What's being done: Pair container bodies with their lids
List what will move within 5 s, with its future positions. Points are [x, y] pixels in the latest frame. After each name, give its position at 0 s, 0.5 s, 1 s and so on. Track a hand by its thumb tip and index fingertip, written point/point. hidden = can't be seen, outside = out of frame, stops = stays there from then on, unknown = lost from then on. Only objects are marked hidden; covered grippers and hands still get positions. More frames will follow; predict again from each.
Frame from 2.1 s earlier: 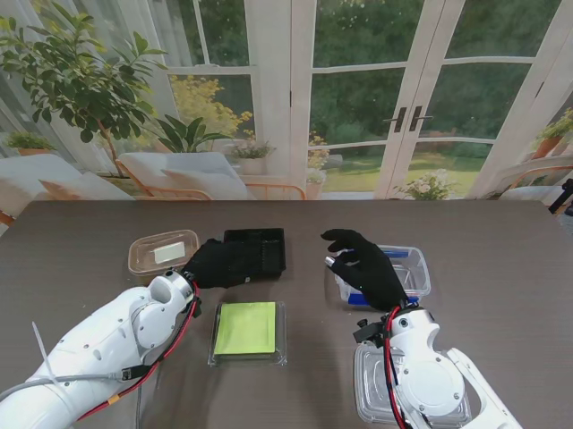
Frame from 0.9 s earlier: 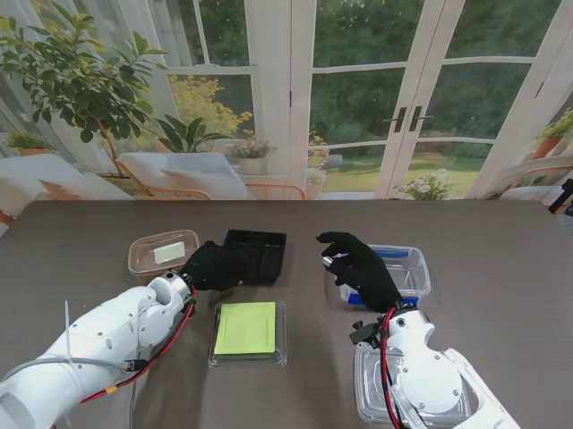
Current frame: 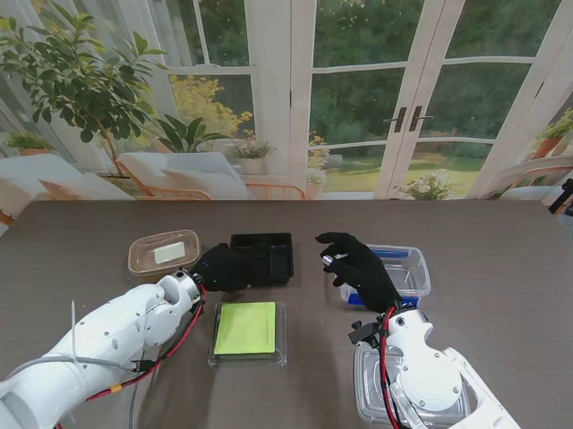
black plastic tray: [261, 260] [256, 266] [251, 269] stops
left hand: [250, 286]/[255, 263] [239, 295]/[247, 273] [235, 298]/[244, 275] [233, 300]/[241, 278] [228, 291]/[235, 270] [222, 280]/[227, 260] [217, 294]/[220, 282] [213, 300]/[220, 294] [216, 304]/[224, 300] [221, 305]/[228, 302] [222, 308]/[228, 306]
right hand: [323, 259]/[315, 238] [322, 259]/[314, 240] [321, 261]/[312, 241] [320, 262]/[311, 242] [315, 267]/[306, 249] [309, 273]/[300, 257] [300, 286]/[293, 271] [293, 298]/[288, 284] [288, 306]/[285, 294] [284, 312]/[283, 302] [275, 318]/[275, 309]

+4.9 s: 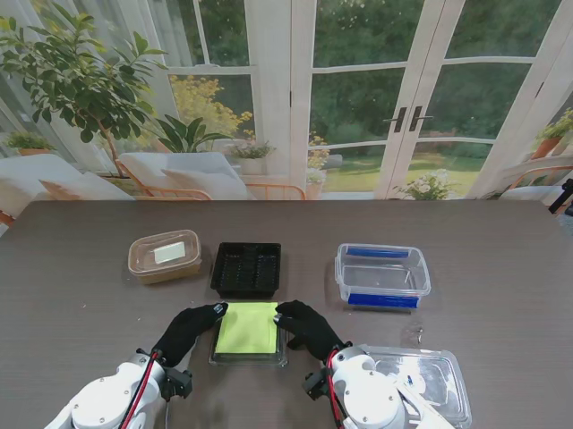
clear lid with green label: [249, 333] [246, 340] [246, 344] [245, 347] [247, 348] [250, 347] [250, 346] [249, 342] [248, 335] [247, 324] [247, 309]
left hand: [221, 307]/[227, 305] [226, 310]/[233, 309] [225, 316]/[232, 315] [222, 320]/[230, 319] [220, 321]/[229, 319] [218, 321]/[229, 318] [218, 319]/[229, 317] [217, 317]/[228, 313] [215, 312]/[226, 307] [214, 304]/[225, 298] [216, 289]/[227, 284]
right hand: [276, 317]/[276, 308] [271, 321]/[271, 310] [271, 321]/[271, 311] [270, 323]/[268, 313] [268, 325]/[265, 315] [266, 325]/[263, 316] [265, 325]/[260, 316] [263, 322]/[258, 312] [261, 316]/[255, 305] [258, 306]/[252, 295] [256, 292]/[252, 281]

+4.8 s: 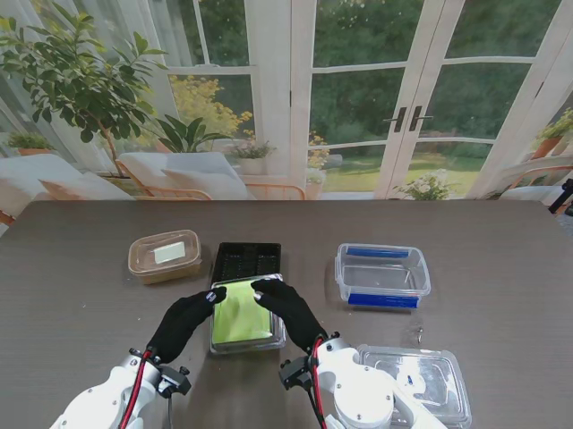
clear lid with green label: [247, 314] [248, 302] [244, 291] [243, 280] [241, 271] [243, 266] stops
left hand: [215, 296]/[226, 290] [217, 278]/[228, 274] [215, 265]/[226, 262] [215, 246]/[227, 248] [213, 233]/[226, 237] [213, 228]/[227, 234] [213, 224]/[228, 233] stops
right hand: [255, 296]/[251, 284] [256, 286]/[253, 276] [252, 275]/[248, 265] [252, 260]/[250, 256] [249, 246]/[248, 242] [249, 238]/[250, 240] [249, 233]/[252, 238] stops

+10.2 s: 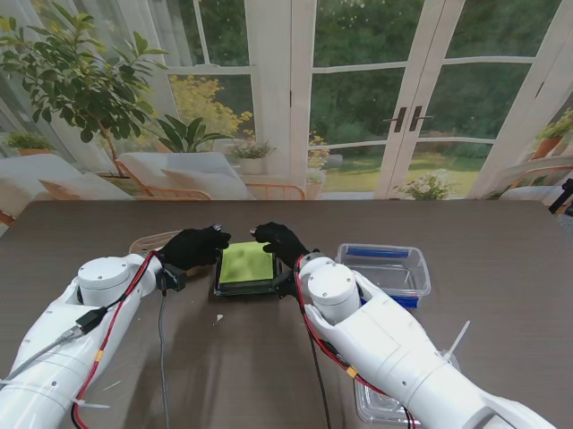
left hand: [219, 227]/[231, 236] [216, 229]/[227, 239] [213, 226]/[224, 234] [224, 219]/[236, 227] [232, 225]/[242, 233] [234, 228]/[244, 236] [234, 230]/[244, 238] [233, 232]/[243, 240] [232, 234]/[242, 242] stops

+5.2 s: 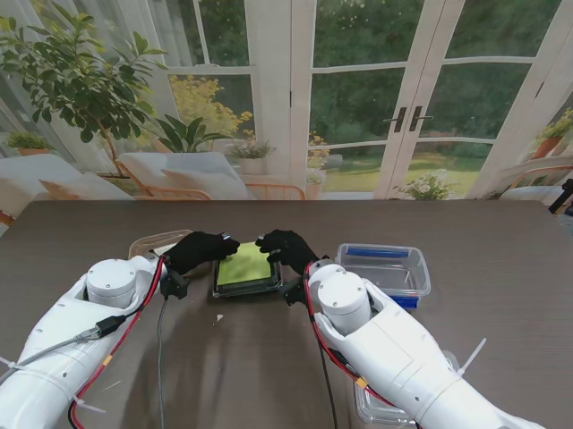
left hand: [229, 236]/[240, 243] [228, 235]/[240, 243] [228, 235]/[240, 244] [228, 236]/[240, 244] [228, 236]/[240, 244] [228, 237]/[239, 245] [228, 236]/[238, 244] [222, 236]/[232, 242] [215, 236]/[225, 241] [218, 234]/[228, 236] [223, 233]/[234, 231]
right hand: [259, 238]/[256, 243] [261, 244]/[256, 254] [262, 247]/[257, 258] [262, 248]/[258, 262] [263, 249]/[258, 262] [263, 250]/[258, 263] [263, 250]/[257, 263] [262, 247]/[256, 254] [264, 240]/[259, 244] [280, 238]/[275, 239] [299, 239]/[294, 235]

